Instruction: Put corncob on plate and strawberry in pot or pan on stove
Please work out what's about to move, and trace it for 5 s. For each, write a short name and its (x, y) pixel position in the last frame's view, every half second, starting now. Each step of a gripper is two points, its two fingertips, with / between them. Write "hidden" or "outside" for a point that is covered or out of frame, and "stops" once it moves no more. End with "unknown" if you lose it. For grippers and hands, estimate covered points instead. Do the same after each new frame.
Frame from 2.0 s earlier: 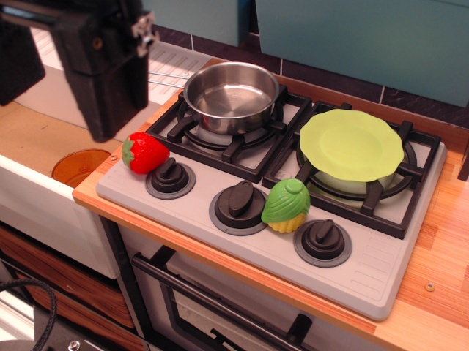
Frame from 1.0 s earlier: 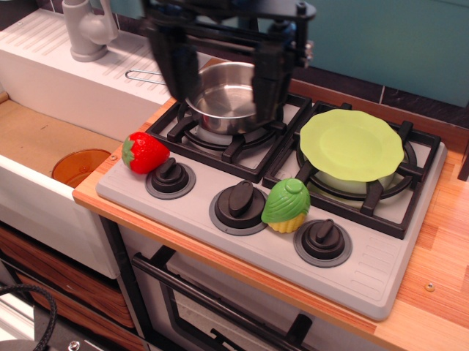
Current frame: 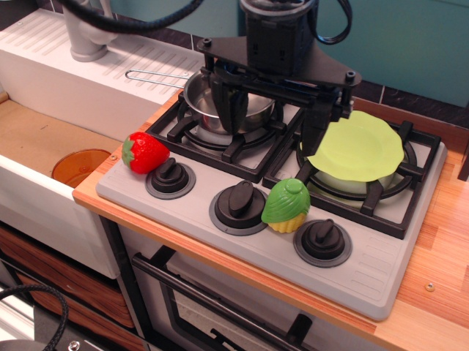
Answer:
toy corncob: (287, 205) (287, 205) (287, 205) (287, 205) (287, 205) (302, 203) (318, 191) (335, 178) (339, 160) (339, 142) (339, 132)
light green plate: (352, 145) (352, 145) (352, 145) (352, 145) (352, 145) (352, 145) hidden hidden hidden hidden (331, 123)
black robot gripper: (233, 134)/(308, 155) (233, 134)/(308, 155) (233, 134)/(308, 155) (233, 134)/(308, 155) (274, 194)/(350, 218) (278, 203)/(342, 222) (290, 193)/(352, 210) (304, 178)/(366, 195) (306, 164)/(367, 180) (305, 149)/(366, 165) (301, 137)/(363, 155)

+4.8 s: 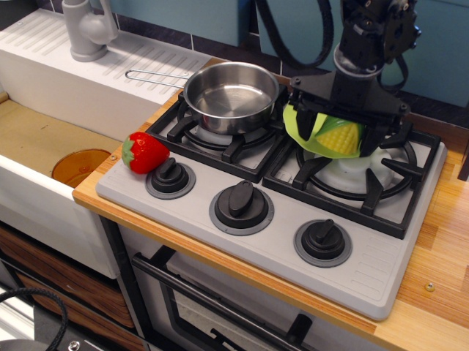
black robot gripper: (305, 140)/(365, 156) (296, 134)/(359, 153) (285, 132)/(351, 153) (273, 136)/(340, 158) (264, 135)/(332, 159) (187, 83)/(246, 106) (125, 64)/(180, 85) (131, 74)/(188, 94) (136, 86)/(196, 107) (114, 91)/(173, 111) (112, 118)/(171, 135)

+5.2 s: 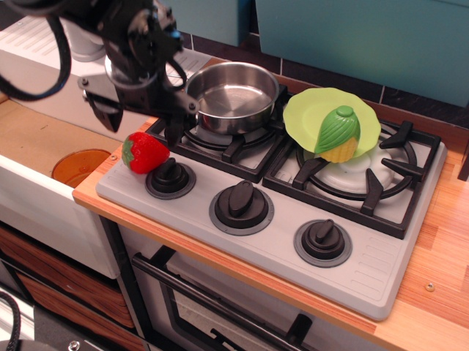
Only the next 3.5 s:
red toy strawberry: (144, 153) (144, 153) (140, 152) (136, 151) (139, 142) (151, 67) (210, 66) (222, 79)
black robot gripper: (114, 132)/(172, 146) (119, 138)/(174, 153) (114, 146)/(166, 158) (110, 155)/(159, 164) (114, 148)/(165, 157) (119, 74)/(178, 88) (181, 74)/(235, 84) (194, 80)/(248, 91)

